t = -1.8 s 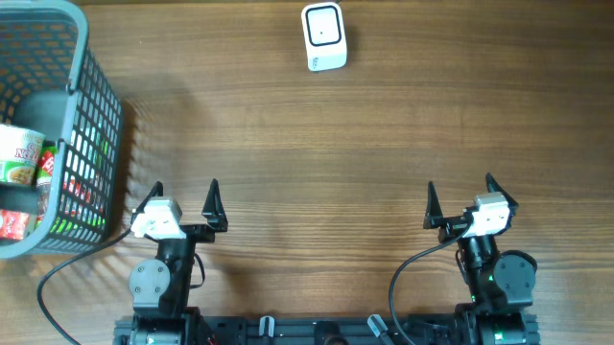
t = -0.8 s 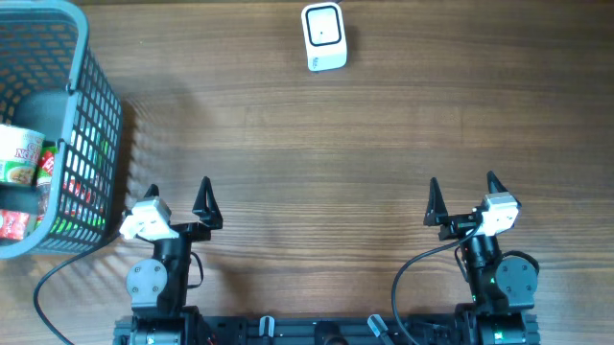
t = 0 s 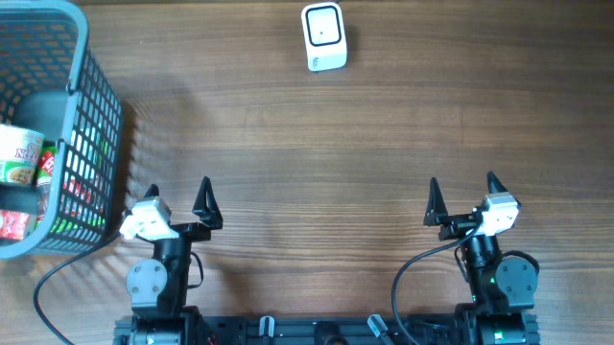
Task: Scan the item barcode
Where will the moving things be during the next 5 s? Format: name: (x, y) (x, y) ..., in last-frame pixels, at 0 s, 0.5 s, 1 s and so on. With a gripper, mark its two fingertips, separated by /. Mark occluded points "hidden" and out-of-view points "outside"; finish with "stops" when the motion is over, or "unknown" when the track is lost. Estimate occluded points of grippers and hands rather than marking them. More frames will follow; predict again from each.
robot's left gripper: (158, 185)/(205, 179) (158, 185)/(205, 179) (158, 185)/(205, 179) (158, 185)/(205, 179) (158, 185)/(205, 179) (159, 187)/(206, 182) (142, 147)/(198, 138) (109, 147)/(154, 118) (76, 121)/(117, 85) outside outside/(6, 77)

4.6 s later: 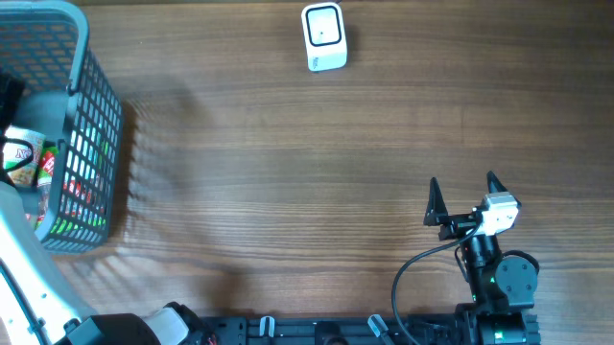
teal wipes packet: (83, 155) (83, 155) (83, 155) (83, 155) (83, 155) (83, 152) (122, 148) (187, 143) (253, 138) (283, 141) (290, 150)
red stick sachet: (45, 174) (45, 174) (45, 174) (45, 174) (45, 174) hidden hidden hidden (249, 140) (259, 146) (275, 156)
robot's left gripper: outside outside/(6, 77) outside/(6, 77) outside/(1, 73) (6, 131)/(27, 81) (56, 175)/(77, 133) (80, 163)/(81, 160) (23, 108)/(24, 106) (206, 118)/(208, 117) (289, 148)/(291, 147) (269, 150)/(303, 142)

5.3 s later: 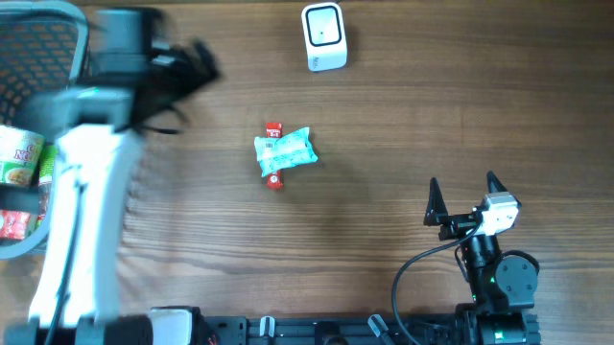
instant noodle cup: (17, 156) (18, 157) (19, 158) (19, 158) (19, 158) (19, 158) (19, 158) (20, 153) (10, 87) (36, 84) (164, 130)
robot's left gripper: (173, 88)/(219, 63) outside outside/(10, 119) outside/(10, 119) outside/(10, 119) outside/(28, 108) outside/(33, 137) (9, 160)/(47, 152) outside (22, 122)/(67, 101) (162, 141)/(195, 134)

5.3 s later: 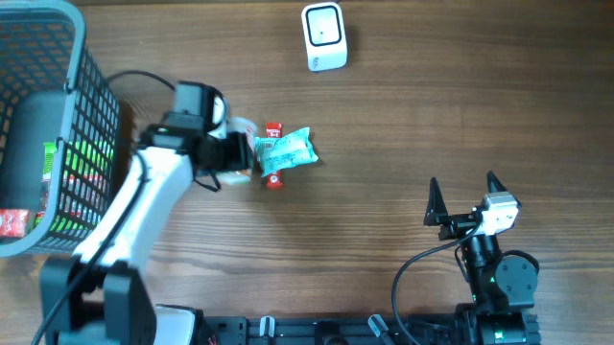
instant noodle cup: (236, 150) (249, 163) (252, 165) (246, 166) stops
green snack bag: (71, 186) (71, 186) (71, 186) (71, 186) (71, 186) (71, 186) (76, 180) (74, 178) (73, 176) (61, 172) (149, 165)
robot's left gripper: (223, 158)/(250, 155) (237, 170)/(266, 167) (238, 174)/(279, 168) (188, 110)/(238, 100) outside (46, 202)/(72, 160) (66, 212)/(81, 178) (68, 211)/(85, 169) (58, 193)/(75, 150) (65, 170)/(65, 170) (61, 97)/(61, 96)

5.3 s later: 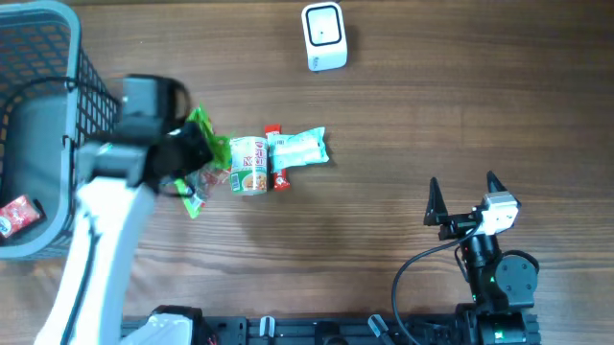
small red tissue pack: (17, 216) (17, 216) (17, 216) hidden hidden (15, 214) (14, 213) (13, 213) hidden hidden (192, 220)
robot's left gripper: (192, 151)/(192, 151) (196, 167)/(215, 155) (169, 160)/(169, 160) (78, 190)/(81, 187) (63, 174)/(77, 153) outside outside (8, 222)/(14, 175) (26, 204)/(27, 202) (95, 107)/(97, 105) (194, 191)/(234, 177)

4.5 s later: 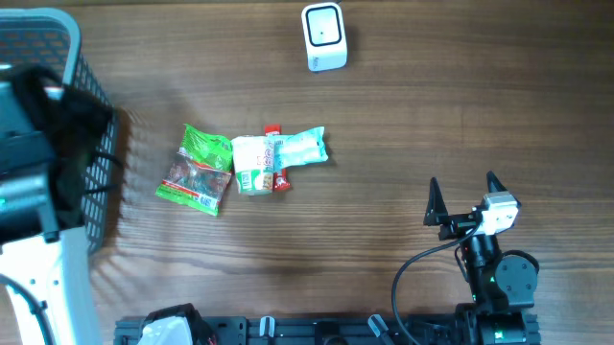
robot's left gripper: (95, 107)/(97, 105) (194, 191)/(234, 177) (99, 173)/(145, 138) (92, 119)/(118, 102) (86, 71)/(99, 66) (75, 55)/(116, 43) (93, 79)/(141, 65) stops

